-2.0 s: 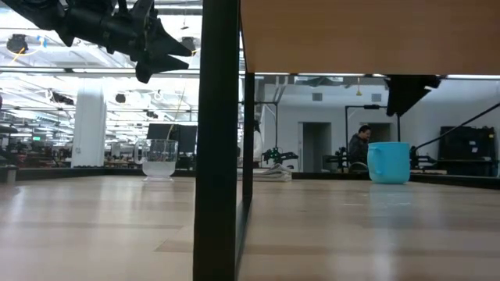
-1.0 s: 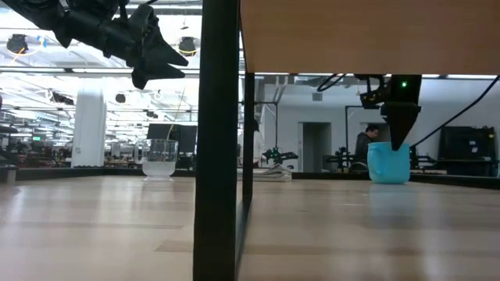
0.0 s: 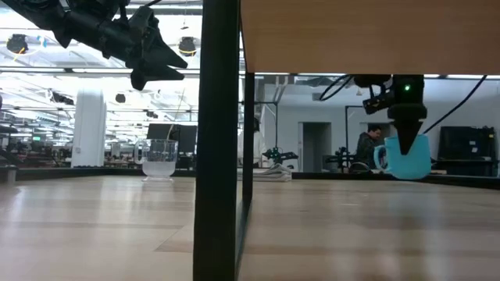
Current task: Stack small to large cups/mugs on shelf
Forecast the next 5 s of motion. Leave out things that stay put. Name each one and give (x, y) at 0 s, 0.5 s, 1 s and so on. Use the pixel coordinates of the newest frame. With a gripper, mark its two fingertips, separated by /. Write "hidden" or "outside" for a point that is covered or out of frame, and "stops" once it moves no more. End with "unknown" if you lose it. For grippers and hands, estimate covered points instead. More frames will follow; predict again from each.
blue mug: (405, 157) (403, 103) hidden hidden hidden hidden hidden hidden hidden hidden hidden
robot's left gripper: (184, 77)/(186, 67) (183, 79)/(186, 69) (183, 79)/(186, 69) (183, 80)/(186, 70) (176, 92)/(179, 82) (176, 91)/(179, 82) (176, 91)/(180, 81) (176, 91)/(179, 81) (173, 96)/(176, 86) (170, 99)/(174, 90) (170, 100)/(173, 91)
robot's right gripper: (407, 158)/(407, 158) (407, 99)/(407, 99) (437, 34)/(436, 35) outside outside outside outside outside outside outside outside

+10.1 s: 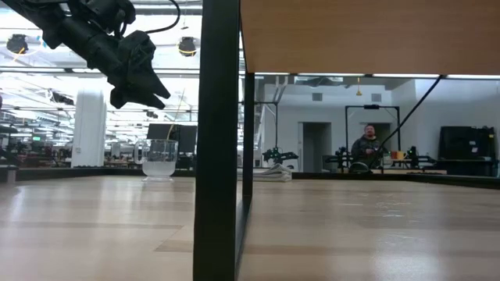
robot's left gripper: (164, 107)/(168, 97) (164, 107)/(168, 97) (164, 107)/(168, 97) (164, 107)/(168, 97) (164, 106)/(168, 97) (173, 96)/(178, 86) (186, 72)/(189, 63) (191, 64)/(193, 57) (186, 78)/(190, 72) (183, 74)/(186, 68) (160, 69)/(163, 62)
robot's right gripper: outside outside outside outside outside outside outside (359, 13)/(363, 20) (360, 44)/(365, 51) (376, 47)/(382, 55) (387, 41)/(392, 51)

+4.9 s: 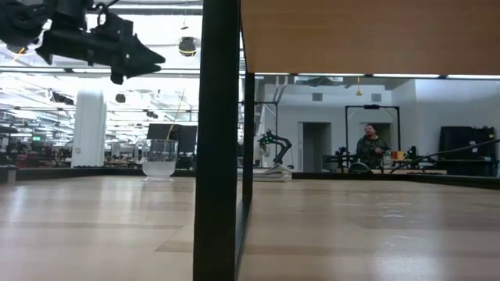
robot's left gripper: (161, 69)/(165, 62) (158, 76)/(162, 69) (158, 78)/(162, 70) (159, 80)/(162, 73) (159, 101)/(163, 94) (160, 99)/(164, 92) (157, 104)/(165, 91) (155, 105)/(163, 97) (158, 122)/(165, 117) (157, 136)/(163, 132) (151, 139)/(157, 137)

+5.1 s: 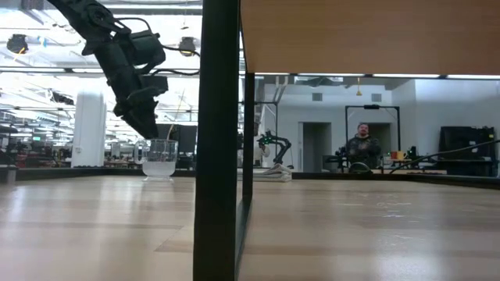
clear glass mug: (158, 159) (158, 159) (155, 159) (173, 158) (234, 150) (291, 135) (312, 135) (314, 144) (315, 151) (314, 158) (312, 162)
robot's left gripper: (149, 139)/(155, 138) (146, 141)/(153, 139) (147, 157)/(154, 156) (172, 150)/(172, 150) (225, 153)/(225, 153) (288, 118)/(288, 118) (304, 132)/(304, 132) (300, 148)/(300, 148) (302, 154)/(302, 154) (306, 152)/(307, 151) (310, 150)/(315, 144)

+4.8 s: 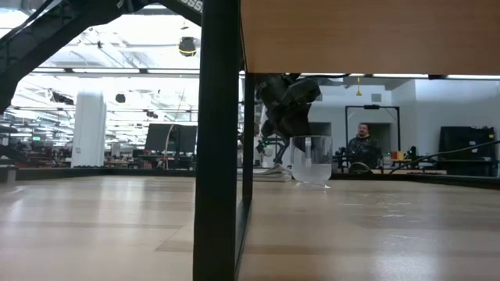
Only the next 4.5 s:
robot's left gripper: (306, 152)/(310, 149) (323, 140)/(329, 133) (308, 123)/(313, 116) (295, 97)/(300, 91) (273, 55)/(276, 48) (224, 35)/(227, 28) (182, 60)/(184, 51) (154, 69)/(156, 59) (145, 87)/(146, 78) (144, 91)/(145, 82)

